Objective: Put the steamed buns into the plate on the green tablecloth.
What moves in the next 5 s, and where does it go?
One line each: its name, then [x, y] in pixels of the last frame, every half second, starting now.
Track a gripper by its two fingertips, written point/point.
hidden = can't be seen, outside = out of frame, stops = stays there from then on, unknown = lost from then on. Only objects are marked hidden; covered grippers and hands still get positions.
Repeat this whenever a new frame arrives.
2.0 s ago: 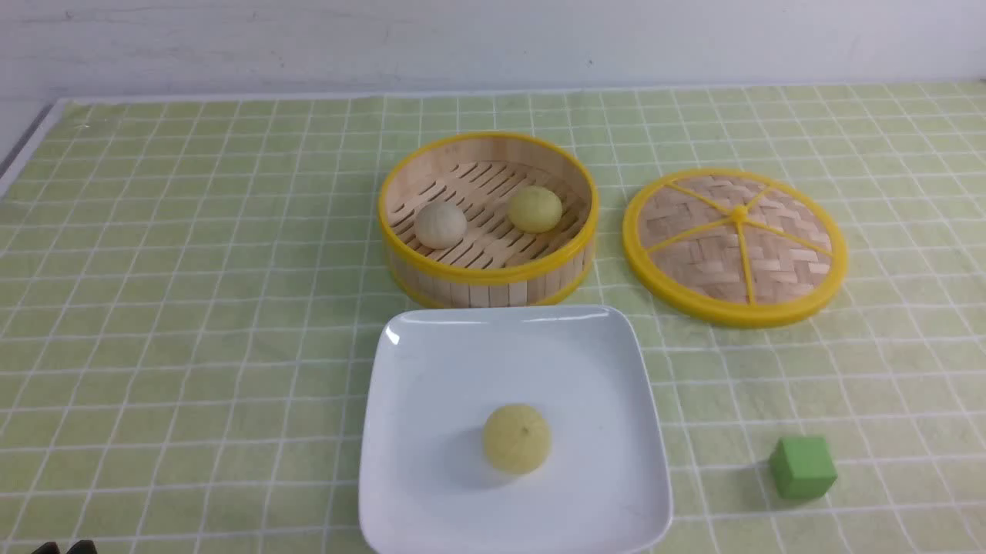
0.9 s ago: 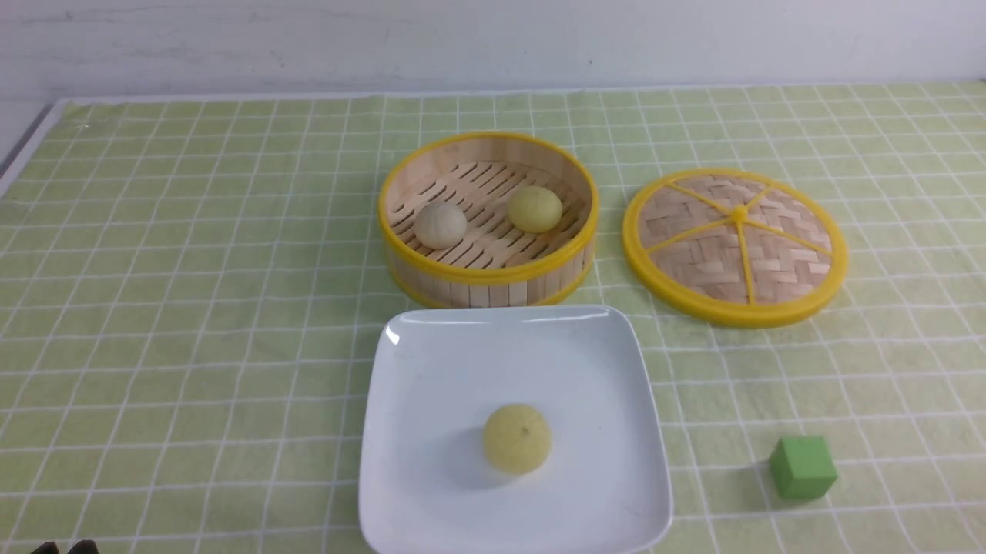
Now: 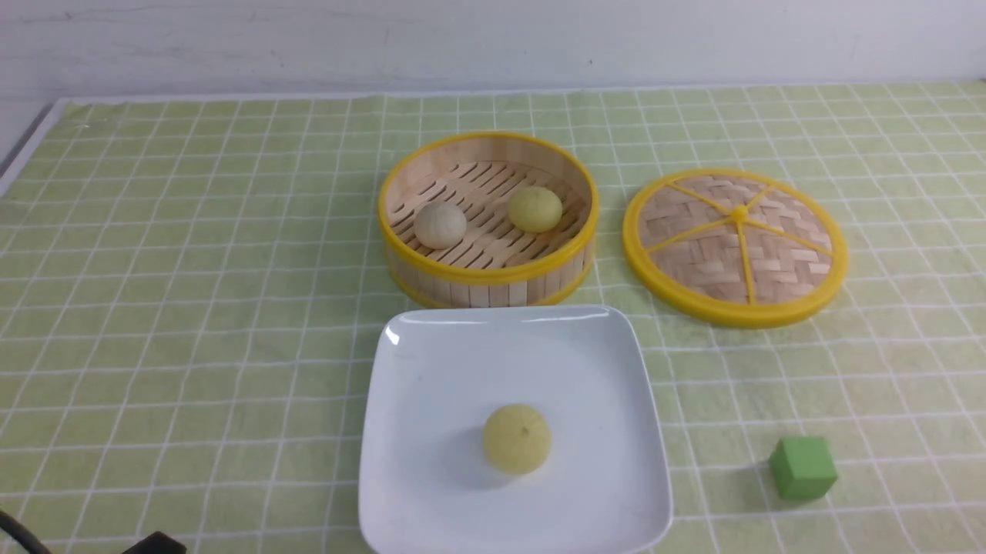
yellow steamed bun: [533, 209] [533, 209] [533, 209] [533, 209] [533, 209] [541, 249] [554, 314] [568, 380] [573, 406] stops
robot's left gripper: outside/[162, 550] [112, 527]/[112, 527] outside outside outside outside outside/[155, 552] [127, 541]/[162, 530] [133, 522]/[167, 511] [298, 308]/[299, 308] [424, 183]/[470, 179]
robot's right gripper: outside outside [824, 487]/[826, 487] [583, 278]/[590, 277] [512, 178]/[551, 165] [524, 199]/[542, 194] [626, 153]/[629, 152] [535, 385]/[569, 378] [749, 235]/[776, 229] outside outside

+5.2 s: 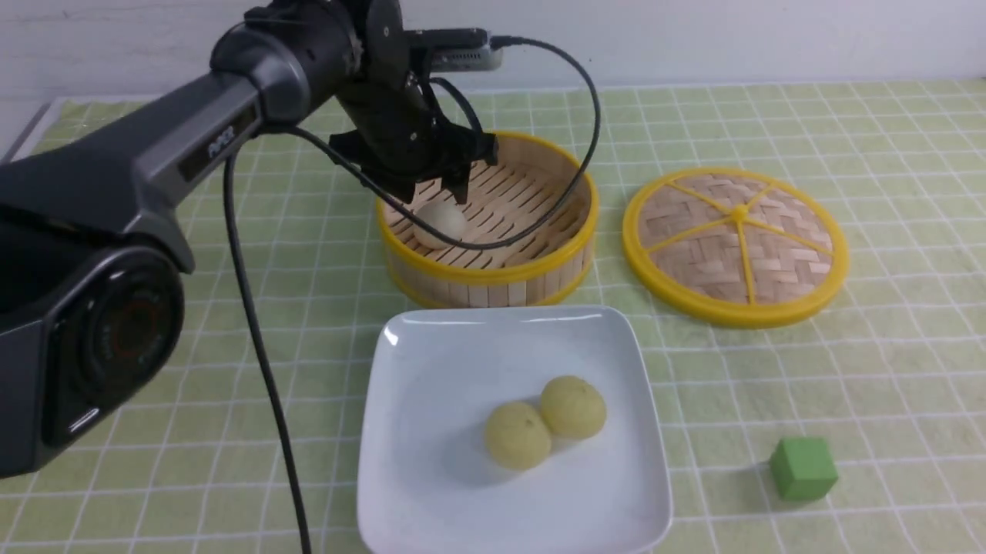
white steamed bun: [441, 225] [444, 199] [431, 138] [489, 330] [480, 370] [470, 382] stops
robot's left gripper: [413, 192]/[461, 194] [456, 215]/[460, 215] [402, 49]/[406, 49] [491, 308]/[495, 308] [468, 361]/[492, 364] [448, 330]/[496, 337] [433, 322]/[481, 332] [448, 333]/[454, 334] [434, 292]/[434, 292] [244, 185]/[245, 185] [54, 453]/[54, 453]

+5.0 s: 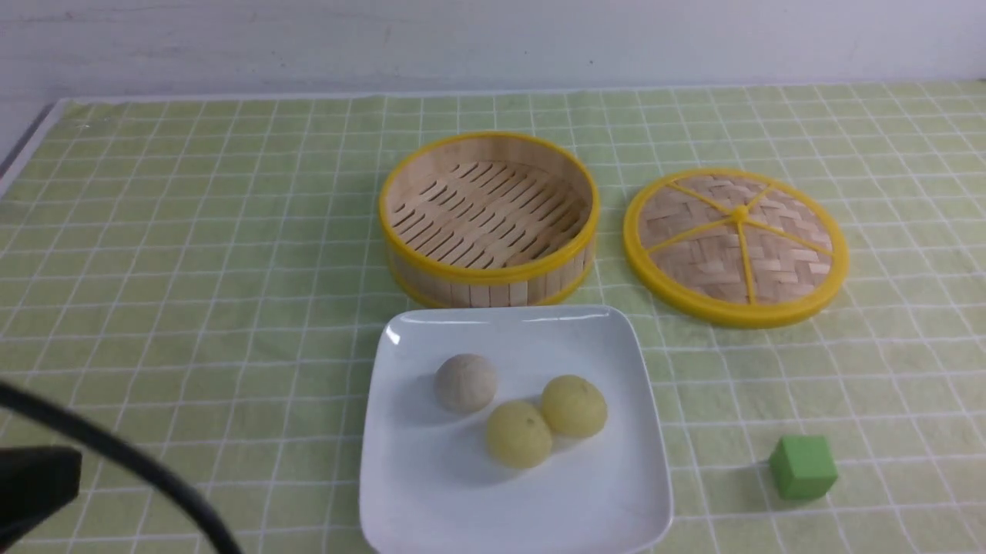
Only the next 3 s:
robot's left gripper: [54, 453]/[54, 453] [66, 543]/[68, 543] [11, 508]/[17, 508] [100, 546]/[106, 547] outside outside outside

